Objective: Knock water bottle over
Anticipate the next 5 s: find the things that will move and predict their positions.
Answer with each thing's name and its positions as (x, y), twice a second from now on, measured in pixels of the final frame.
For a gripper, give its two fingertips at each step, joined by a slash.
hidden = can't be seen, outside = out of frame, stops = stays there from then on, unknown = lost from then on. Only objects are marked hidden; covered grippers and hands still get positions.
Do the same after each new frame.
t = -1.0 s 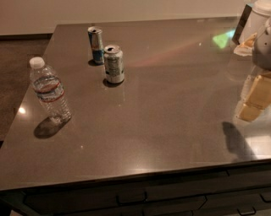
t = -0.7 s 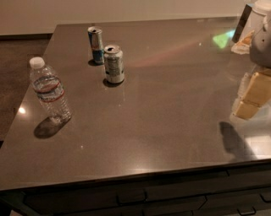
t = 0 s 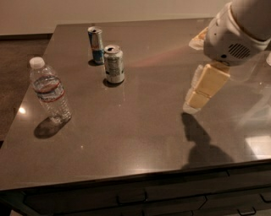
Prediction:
clear plastic water bottle: (51, 92) (51, 92) (51, 92) (51, 92) (51, 92) (51, 92) (51, 92) (60, 86) (69, 79) (93, 80) (117, 86)
robot gripper with tan fingers: (188, 111)/(190, 45) (148, 108)/(155, 47) (111, 109)/(121, 51) (83, 112)/(95, 54) (64, 112)/(77, 62) (51, 111)/(63, 72) (37, 109)/(50, 81) (49, 97)/(58, 77) (60, 86)/(66, 73) (87, 87)/(91, 75) (112, 93)/(114, 79)

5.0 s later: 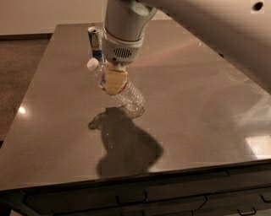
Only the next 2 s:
clear plastic water bottle: (117, 86) (128, 89) (133, 94) (133, 97) (132, 102)
robot gripper with tan fingers: (112, 93)/(114, 79) (123, 100)/(124, 85) (128, 106)/(127, 90) (130, 115)/(127, 91) (134, 130)/(126, 84)

